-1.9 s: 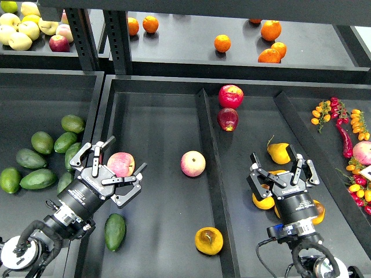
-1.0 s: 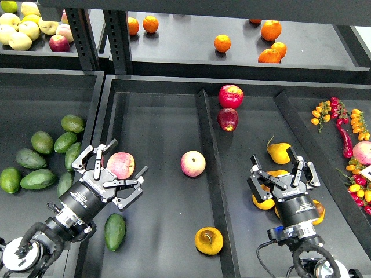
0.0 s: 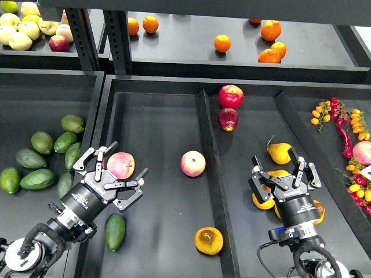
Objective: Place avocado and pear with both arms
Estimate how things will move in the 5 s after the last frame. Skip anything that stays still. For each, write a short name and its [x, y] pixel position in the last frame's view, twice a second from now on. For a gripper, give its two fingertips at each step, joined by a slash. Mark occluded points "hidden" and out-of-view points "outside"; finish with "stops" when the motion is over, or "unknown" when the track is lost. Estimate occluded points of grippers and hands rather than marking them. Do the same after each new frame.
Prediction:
robot's left gripper: [121, 150]/[147, 174] [121, 150]/[147, 174] [135, 133]/[154, 165] [158, 139]/[146, 171] [163, 175]/[134, 190] [141, 204]/[110, 208] [135, 211]/[104, 213] [130, 216]/[99, 217] [137, 224]/[106, 223] [133, 228]/[103, 227] [135, 225]/[104, 224]
robot's right gripper: [288, 155]/[256, 160] [288, 155]/[256, 160] [283, 155]/[252, 160] [278, 140]/[248, 144] [271, 119]/[242, 124] [271, 113]/[242, 118] stops

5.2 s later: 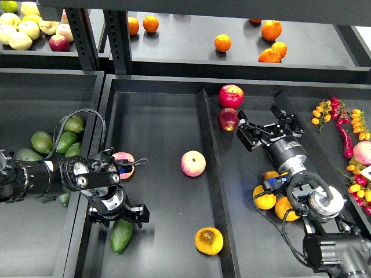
green avocado: [122, 236] [120, 235] [122, 235] [127, 228] [142, 191] [112, 151] [74, 140] [44, 149] [39, 159] [53, 170] [54, 168]
robot's left gripper: [136, 224]/[105, 224] [134, 228]/[104, 227] [132, 231]/[107, 231] [126, 224]/[123, 224] [139, 194]/[136, 195] [109, 143]/[107, 145] [78, 131]/[76, 133] [34, 149]/[31, 151] [44, 166]/[38, 173] [52, 162]/[36, 179] [54, 157]/[34, 180]
robot's right gripper: [271, 113]/[241, 118] [271, 112]/[241, 117] [271, 112]/[241, 117] [271, 112]/[241, 117] [270, 112]/[240, 117] [267, 113]/[238, 118] [267, 110]/[238, 115] [287, 73]/[255, 77] [286, 75]/[254, 79] [285, 77]/[253, 81] [284, 80]/[252, 84]

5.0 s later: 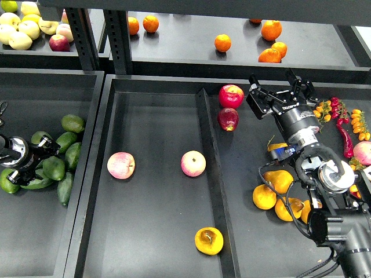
robot's left gripper: [54, 158]/[34, 180] [79, 113]/[75, 143] [92, 80]/[111, 110] [101, 105]/[130, 128] [97, 147]/[126, 170] [95, 148]/[124, 172] [99, 151]/[128, 175] [100, 153]/[129, 176] [100, 155]/[129, 178] stops
robot's right gripper: [284, 79]/[252, 83] [283, 91]/[252, 95] [282, 115]/[250, 120] [277, 152]/[247, 157] [260, 173]/[231, 181] [239, 183]/[222, 212] [241, 213]/[236, 246] [221, 217]/[215, 250] [214, 227]/[209, 256] [211, 231]/[207, 254] [207, 238]/[204, 247]

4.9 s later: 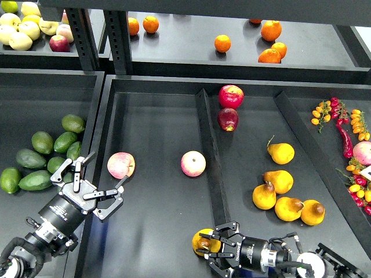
yellow pear: [206, 243] [205, 244] [204, 243] [205, 219] [234, 191] [268, 202] [276, 222] [281, 237] stops
robot's left gripper: [101, 156]/[130, 179] [101, 156]/[130, 180] [101, 156]/[130, 180] [103, 157]/[131, 181] [107, 159]/[135, 183] [107, 159]/[135, 184] [107, 160]/[135, 184] [107, 161]/[135, 185] [107, 162]/[134, 186] [108, 163]/[135, 187] [110, 164]/[137, 188]
robot's right gripper: [209, 235]/[206, 247] [204, 241]/[203, 247] [202, 240]/[201, 244] [200, 216]/[198, 219] [228, 185]/[226, 188] [269, 197]/[266, 200] [286, 223]/[284, 227] [281, 232]/[279, 236] [280, 233]/[277, 238] [281, 232]/[275, 243] [288, 226]/[275, 248]

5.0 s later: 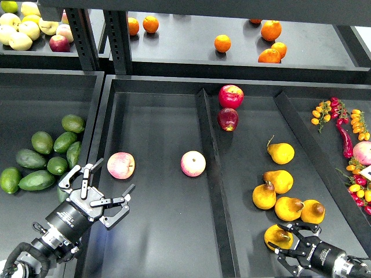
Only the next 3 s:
robot's left gripper: [110, 164]/[137, 188] [110, 164]/[137, 188] [110, 164]/[137, 188] [109, 165]/[137, 190] [110, 167]/[137, 192] [112, 167]/[139, 191] [117, 124]/[145, 150]
robot's right gripper: [288, 226]/[275, 248] [301, 196]/[285, 219] [304, 129]/[278, 148] [263, 114]/[236, 128] [246, 126]/[220, 139] [250, 142]/[224, 155] [248, 126]/[220, 140]

